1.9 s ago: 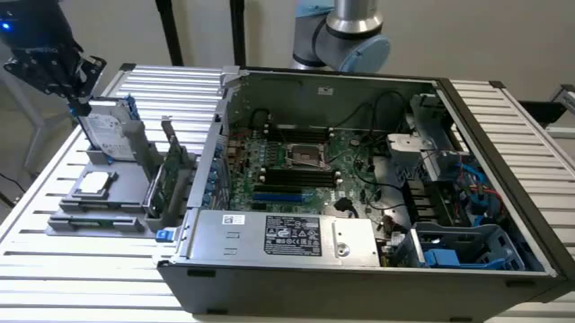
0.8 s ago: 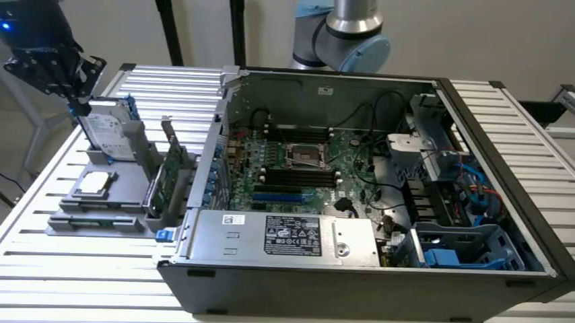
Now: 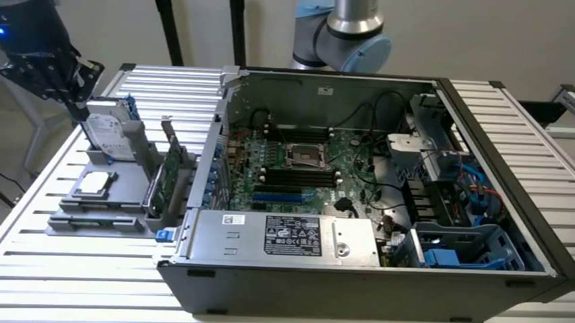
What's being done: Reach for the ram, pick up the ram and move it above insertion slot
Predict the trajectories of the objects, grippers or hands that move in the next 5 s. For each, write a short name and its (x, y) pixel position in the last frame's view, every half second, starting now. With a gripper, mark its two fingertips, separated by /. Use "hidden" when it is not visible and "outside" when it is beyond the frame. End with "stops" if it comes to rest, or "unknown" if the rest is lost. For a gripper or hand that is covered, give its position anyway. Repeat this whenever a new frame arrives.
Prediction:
gripper: (84, 117)/(84, 117) (82, 124)/(82, 124) (76, 134)/(76, 134) (69, 145)/(69, 145) (62, 158)/(62, 158) (59, 165)/(58, 165) stops

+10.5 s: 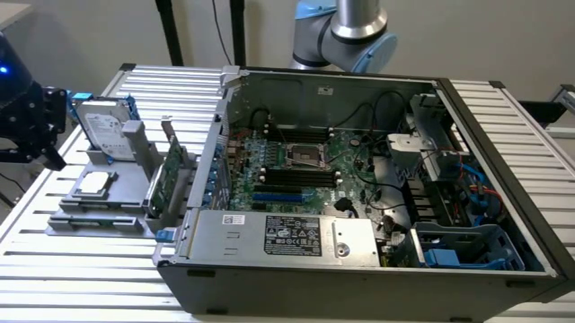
gripper: (59, 168)/(58, 168) (60, 169)/(60, 169) (61, 170)/(60, 170) (61, 171)/(61, 171) (61, 171)/(61, 171) (64, 167)/(59, 175) (68, 167)/(60, 182) (72, 171)/(64, 187) (75, 176)/(68, 191) (78, 180)/(71, 194) (81, 183)/(73, 198)

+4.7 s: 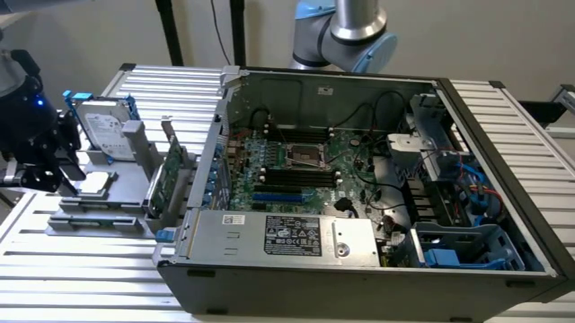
gripper: (79, 181)/(72, 196) (82, 185)/(75, 200) (84, 189)/(77, 203) (87, 192)/(80, 207) (89, 196)/(82, 211) (91, 200)/(84, 215) (93, 204)/(86, 219) (95, 208)/(89, 222) (97, 212)/(91, 226) (99, 215)/(93, 230) (100, 217)/(95, 231)

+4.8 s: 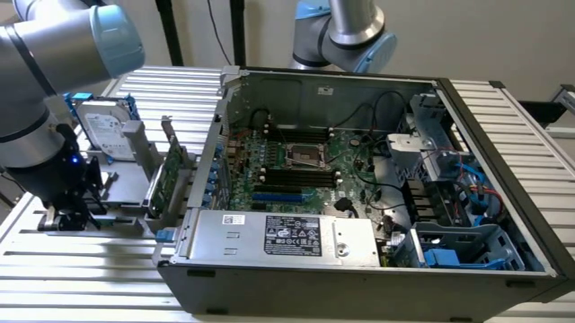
green RAM module: (93, 222) (93, 222) (93, 222) (93, 222) (93, 222) (91, 219) (88, 214) (86, 206) (85, 198) (84, 189) (89, 180)
gripper: (100, 217)/(94, 231) (101, 217)/(95, 231) (101, 217)/(96, 231) (99, 222)/(98, 225) (99, 223)/(99, 225) (99, 222)/(98, 224) (94, 216)/(94, 218) (89, 208)/(88, 210) (85, 200)/(84, 202) (89, 190)/(88, 192) (95, 180)/(94, 182)

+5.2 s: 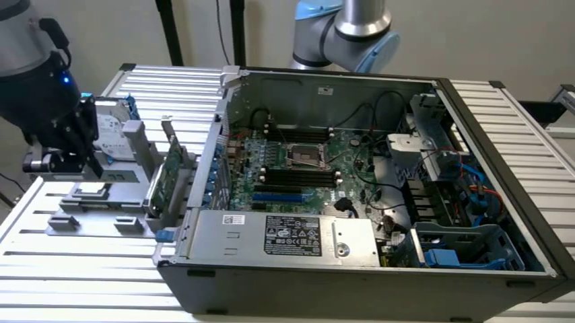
green RAM module: (91, 176) (93, 165) (98, 153) (106, 142) (118, 135) (133, 132) (152, 130) (171, 129) (191, 127) (210, 127) (229, 127)
gripper: (97, 176)/(96, 178) (103, 165)/(103, 167) (110, 154)/(109, 156) (119, 141)/(118, 143) (132, 132)/(132, 134) (149, 130)/(149, 132) (169, 129)/(169, 131) (189, 128)/(188, 129) (208, 127)/(207, 129) (226, 128)/(226, 130) (245, 127)/(245, 129)

